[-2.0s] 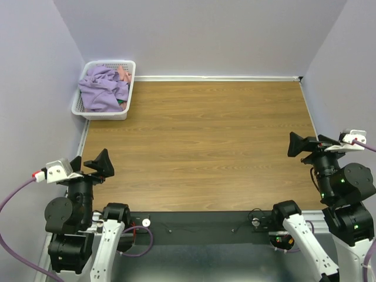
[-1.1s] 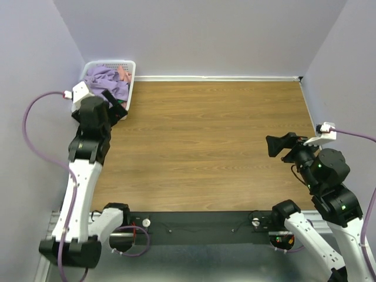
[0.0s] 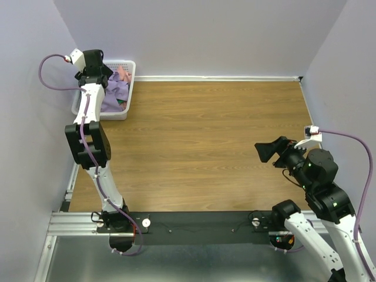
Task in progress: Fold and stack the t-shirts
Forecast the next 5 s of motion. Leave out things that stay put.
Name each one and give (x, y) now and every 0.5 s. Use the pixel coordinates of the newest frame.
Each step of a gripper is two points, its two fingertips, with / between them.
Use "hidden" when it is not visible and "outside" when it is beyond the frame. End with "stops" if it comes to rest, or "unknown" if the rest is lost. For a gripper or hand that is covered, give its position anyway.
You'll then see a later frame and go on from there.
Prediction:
purple t-shirt: (103, 89) (103, 89) (103, 89) (126, 76) (209, 87) (237, 126) (240, 160) (227, 160) (222, 160) stops
robot's left gripper: (94, 84)/(103, 73) (99, 92)/(105, 85) (97, 91)/(97, 91) (131, 54)/(131, 54) (233, 33)/(233, 33) (243, 58)/(243, 58) (185, 123)/(185, 123) (156, 132)/(156, 132) stops
robot's right gripper: (257, 143)/(273, 146) (261, 145)/(277, 148) (262, 145)/(277, 147) (256, 140)/(273, 142) (268, 127)/(288, 130) (280, 126)/(301, 130) (259, 131)/(278, 136) (248, 153)/(262, 157) (254, 164)/(268, 172) (265, 166)/(276, 177) (265, 168)/(274, 179)

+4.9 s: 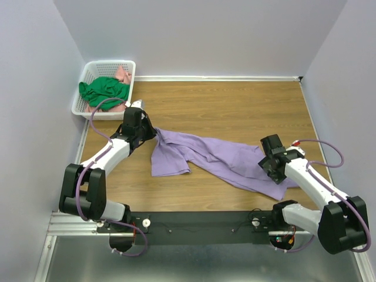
purple t-shirt: (222, 160) (222, 160) (222, 155) (221, 147) (221, 140) (221, 137) (221, 137) (219, 130) stops
robot's left gripper: (156, 131)/(156, 131) (157, 131)/(157, 131) (157, 132)/(157, 132) (157, 132)/(157, 132) (150, 128)/(158, 125) (138, 130)/(154, 125) (148, 154)/(162, 150) (148, 157)/(161, 153) (155, 165)/(168, 161) (151, 172)/(163, 168) (154, 172)/(164, 169)
robot's right gripper: (265, 168)/(275, 178) (266, 174)/(268, 177) (264, 140)/(264, 140) (249, 88)/(249, 88) (227, 60)/(238, 65) (239, 107)/(251, 111) (251, 146)/(258, 149) (248, 129)/(255, 132) (249, 107)/(265, 115) (252, 123)/(269, 132) (255, 127)/(272, 136)

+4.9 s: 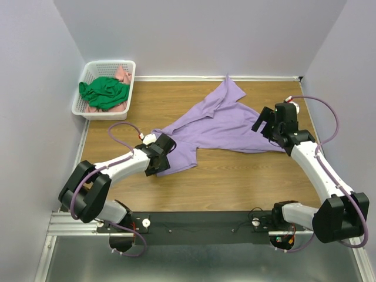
purple t-shirt: (219, 129) (219, 128) (220, 128) (221, 128) (221, 127) (221, 127) (221, 127) (221, 127) (226, 124) (230, 121) (236, 92)
robot's left gripper: (153, 172)/(164, 168) (159, 170)/(159, 170) (160, 165)/(160, 165) (160, 163)/(160, 163) (160, 163)/(160, 163) (160, 163)/(160, 163) (160, 162)/(160, 162) (160, 161)/(160, 161) (160, 161)/(160, 161) (156, 135)/(156, 135) (123, 52)/(123, 52)
robot's right gripper: (255, 126)/(271, 135) (257, 131)/(274, 140) (287, 143)/(300, 156) (283, 150)/(289, 161) (282, 147)/(285, 154) (285, 148)/(285, 148) (286, 140)/(286, 140) (284, 143)/(285, 146) (284, 145)/(284, 146) (296, 123)/(296, 123) (340, 59)/(340, 59)

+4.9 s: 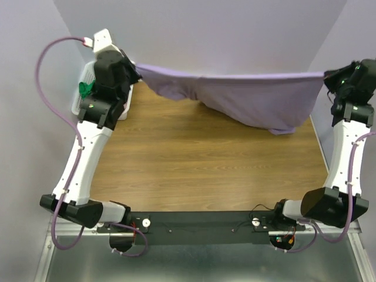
purple t-shirt: (247, 95) (196, 82) (207, 135) (213, 142) (219, 149) (221, 137) (221, 138) (221, 141) (222, 143) (223, 145) (223, 146)
robot's left gripper: (131, 64)/(131, 64) (38, 52)/(38, 52) (92, 48)/(92, 48) (155, 92)/(155, 92) (161, 77)/(161, 77) (162, 69)/(162, 69) (163, 83)/(163, 83) (161, 86)/(161, 86) (162, 101)/(162, 101) (163, 123)/(163, 123) (164, 136)/(166, 134)
robot's right gripper: (328, 72)/(328, 72) (354, 47)/(354, 47) (333, 67)/(333, 67) (285, 113)/(285, 113) (286, 104)/(286, 104) (289, 96)/(289, 96) (290, 96)/(290, 96) (291, 96)/(291, 96) (292, 99)/(292, 99) (292, 110)/(292, 110) (290, 115)/(290, 115)

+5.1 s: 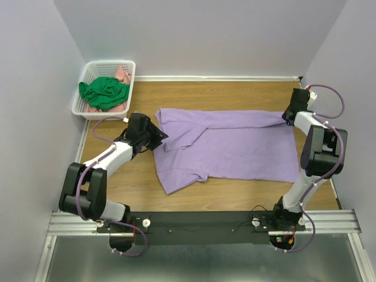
robot's left gripper: (162, 141)/(167, 135) (152, 126)/(164, 117) (157, 116)/(170, 111) (160, 118)/(168, 115) (162, 119)/(162, 119) (158, 124)/(161, 122) (154, 117)/(162, 113) (159, 114)/(159, 114) (156, 111)/(156, 111) (145, 108)/(160, 102) (156, 129)/(172, 125)
robot's right gripper: (289, 118)/(290, 118) (289, 116)/(301, 124) (287, 112)/(293, 116) (284, 113)/(290, 117) (285, 113)/(290, 117) (285, 110)/(291, 114) (283, 111)/(289, 114) (284, 113)/(284, 114) (287, 113)/(287, 113) (284, 104)/(295, 112) (259, 114)/(268, 123)

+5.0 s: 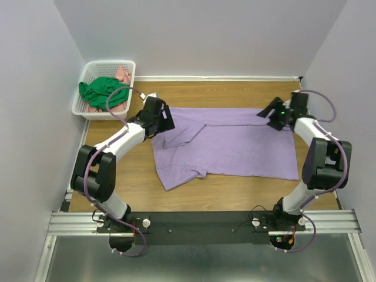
robot's left gripper: (156, 129)/(172, 125) (169, 135)/(186, 136) (169, 137)/(186, 139) (170, 137)/(186, 139) (170, 137)/(186, 140) (170, 139)/(186, 141) (182, 136)/(192, 139) (184, 136)/(191, 139) (189, 137)/(189, 137) (182, 123)/(182, 123) (165, 117)/(177, 120)
robot's right gripper: (259, 114)/(268, 123) (251, 117)/(260, 125) (281, 119)/(285, 126) (287, 122)/(288, 126) (288, 123)/(289, 125) (289, 124)/(290, 128) (290, 115)/(297, 129) (286, 119)/(295, 133) (284, 122)/(294, 136) (279, 124)/(289, 137) (260, 124)/(271, 134)

